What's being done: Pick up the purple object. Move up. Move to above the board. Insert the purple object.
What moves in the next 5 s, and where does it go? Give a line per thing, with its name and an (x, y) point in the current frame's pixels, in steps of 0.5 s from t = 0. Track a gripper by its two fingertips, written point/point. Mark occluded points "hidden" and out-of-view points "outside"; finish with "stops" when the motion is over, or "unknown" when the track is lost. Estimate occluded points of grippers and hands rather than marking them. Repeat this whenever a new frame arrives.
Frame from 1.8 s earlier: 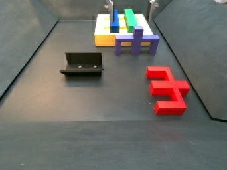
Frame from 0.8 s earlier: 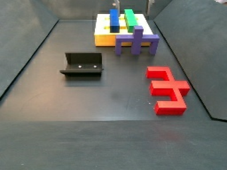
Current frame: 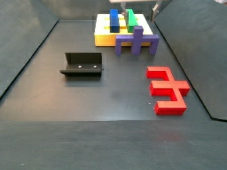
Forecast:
purple three-pronged block: (137, 40) (137, 40) (137, 40) (137, 40) (137, 40) (141, 40) (145, 40) (144, 40) (144, 32) (148, 13) (151, 1)
gripper: (127, 22)/(150, 21) (128, 30)/(151, 28) (132, 30)/(154, 28) (133, 31)/(155, 29) (133, 32)/(155, 30) (139, 30)/(149, 30) (140, 30)/(151, 30) (139, 31)/(149, 30) (137, 25)/(148, 25) outside outside

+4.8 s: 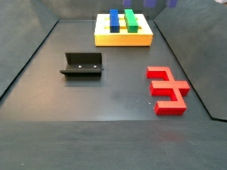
purple three-pronged block: (151, 1) hidden hidden hidden hidden (121, 1) (122, 3) (122, 5) (122, 7) (121, 9) (121, 10)
gripper: outside outside outside outside outside outside outside outside outside outside (116, 1)/(124, 0)

